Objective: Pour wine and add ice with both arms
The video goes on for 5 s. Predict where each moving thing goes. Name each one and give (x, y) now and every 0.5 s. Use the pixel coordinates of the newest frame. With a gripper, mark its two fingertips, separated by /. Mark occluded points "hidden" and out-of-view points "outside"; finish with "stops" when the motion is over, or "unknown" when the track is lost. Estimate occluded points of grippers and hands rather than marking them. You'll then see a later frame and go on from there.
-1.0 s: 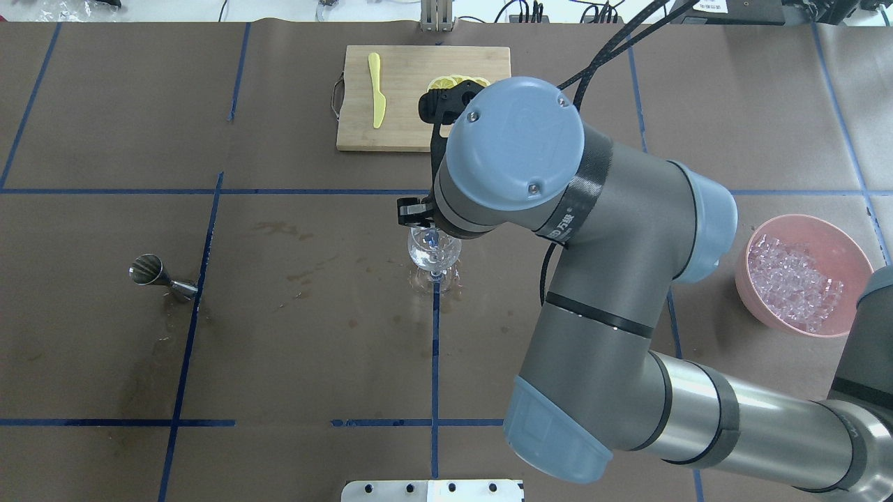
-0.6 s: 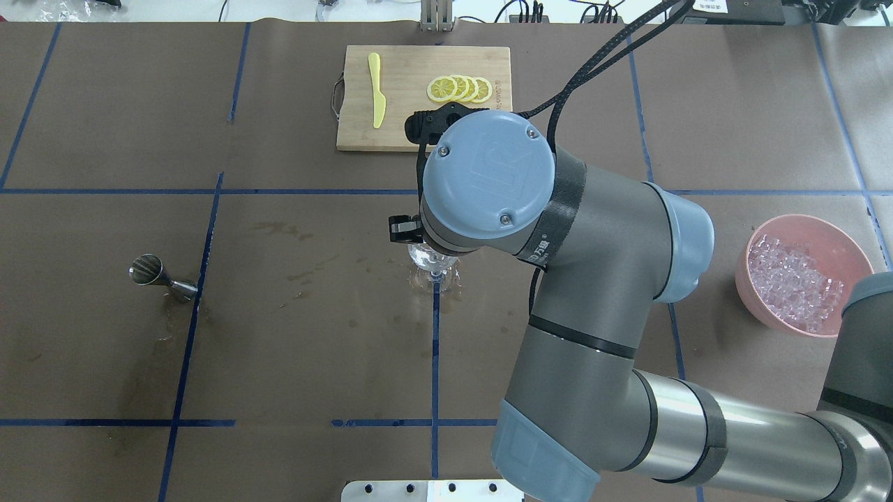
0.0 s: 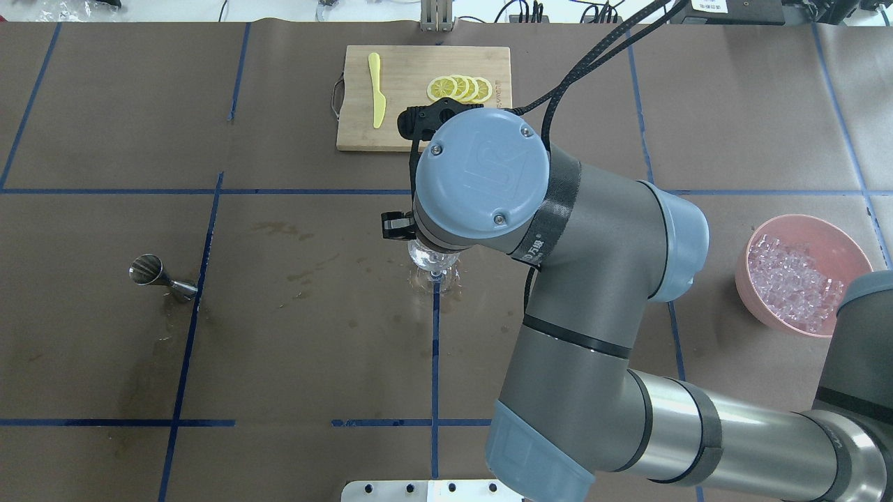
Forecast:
robot's right gripper: (426, 233)/(442, 231) (424, 230)/(440, 228) (413, 231)/(452, 227) (412, 224)/(478, 219) (518, 175)/(579, 162) (692, 137)/(745, 112) (838, 160)/(890, 135) outside outside outside outside

